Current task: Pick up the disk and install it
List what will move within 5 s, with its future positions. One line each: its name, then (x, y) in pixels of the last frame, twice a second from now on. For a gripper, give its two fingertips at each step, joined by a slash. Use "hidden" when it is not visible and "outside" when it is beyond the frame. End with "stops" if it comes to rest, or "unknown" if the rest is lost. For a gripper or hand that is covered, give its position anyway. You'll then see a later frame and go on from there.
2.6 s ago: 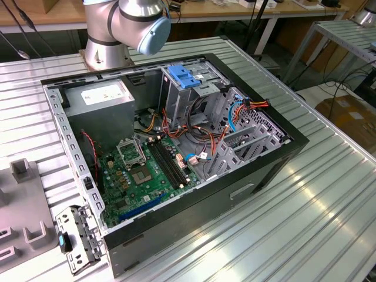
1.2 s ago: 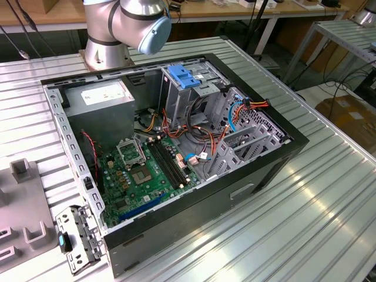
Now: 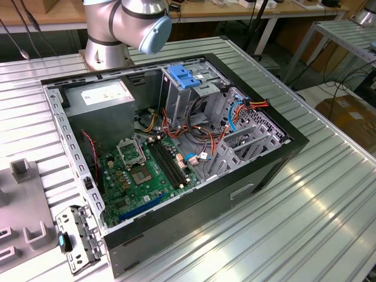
hard disk in blue caddy: hidden hidden hidden (3, 86) (5, 77) (7, 69) (9, 63) (10, 59) (10, 55) (11, 51) (13, 49)

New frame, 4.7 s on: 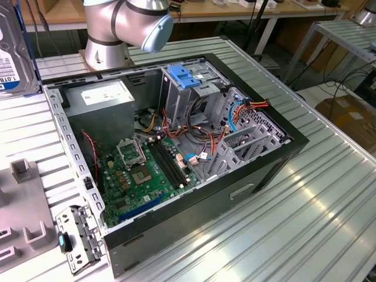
hard disk in blue caddy: (12, 49) (14, 48) (17, 47) (21, 47) (28, 47) (34, 47) (40, 48) (48, 48) (56, 49) (64, 50) (73, 49)
gripper: outside outside outside outside outside outside (5, 25)/(8, 37) (11, 29)/(14, 41) (21, 29)/(25, 41) (29, 29)/(33, 41) (46, 28)/(51, 39)

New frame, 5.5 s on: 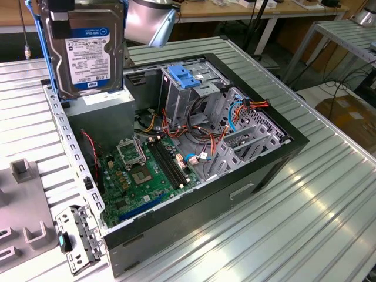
hard disk in blue caddy: (85, 48) (97, 47) (107, 46) (113, 46) (119, 45) (124, 45) (124, 46) (124, 46) (126, 47) (128, 50) (130, 53)
gripper: (59, 27)/(64, 38) (73, 26)/(79, 37) (83, 26)/(90, 36) (95, 26)/(101, 36) (101, 26)/(108, 36) (102, 26)/(108, 36) (102, 26)/(108, 36) (102, 26)/(109, 36) (103, 28)/(110, 38) (105, 30)/(112, 41) (107, 33)/(114, 44)

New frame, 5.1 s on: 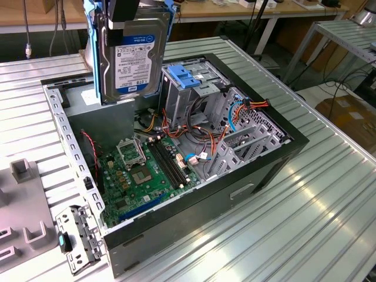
hard disk in blue caddy: (130, 53) (133, 57) (135, 60) (137, 63) (140, 66) (142, 70) (146, 74) (150, 78) (155, 82) (161, 84) (167, 87)
gripper: (107, 34)/(115, 45) (110, 37)/(117, 48) (112, 40)/(120, 52) (114, 43)/(122, 54) (116, 46)/(124, 58) (118, 48)/(126, 60) (123, 55)/(131, 67) (126, 59)/(135, 72) (133, 61)/(142, 74) (140, 61)/(149, 74) (145, 62)/(155, 75)

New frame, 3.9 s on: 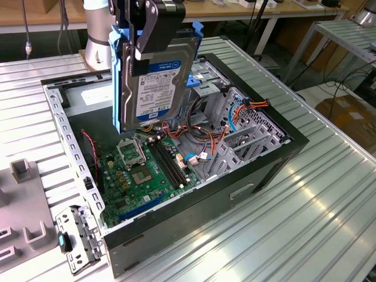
hard disk in blue caddy: (154, 81) (160, 84) (166, 86) (172, 89) (179, 91) (187, 91) (196, 90) (201, 89) (205, 88) stops
gripper: (132, 61)/(141, 74) (139, 61)/(148, 74) (144, 62)/(154, 75) (149, 66)/(159, 79) (157, 72)/(168, 86) (165, 72)/(176, 85) (177, 71)/(187, 85) (183, 71)/(194, 84) (188, 70)/(199, 83) stops

